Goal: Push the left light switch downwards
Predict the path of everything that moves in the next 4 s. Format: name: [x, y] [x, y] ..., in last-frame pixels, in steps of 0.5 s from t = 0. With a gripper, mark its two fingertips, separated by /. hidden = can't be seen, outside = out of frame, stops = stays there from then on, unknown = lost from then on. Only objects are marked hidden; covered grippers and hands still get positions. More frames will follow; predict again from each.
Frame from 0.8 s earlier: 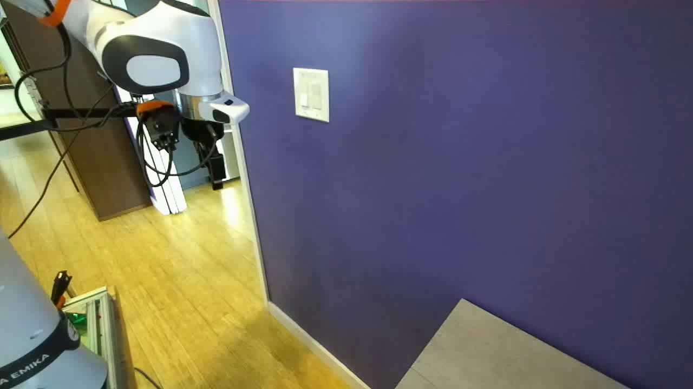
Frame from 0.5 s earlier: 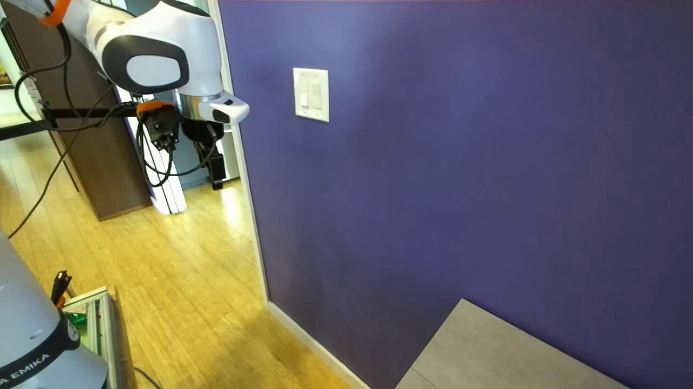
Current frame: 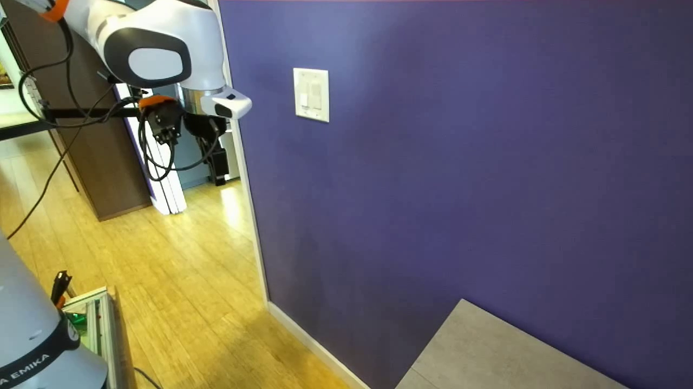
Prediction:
gripper: [221, 184]/[210, 164] [232, 147]/[221, 127] [252, 112]/[246, 99] [269, 96]/[269, 94] [287, 100]/[287, 100] [296, 101]/[295, 101] [301, 103]/[301, 103] [295, 118]/[295, 118] [254, 132]/[251, 124]

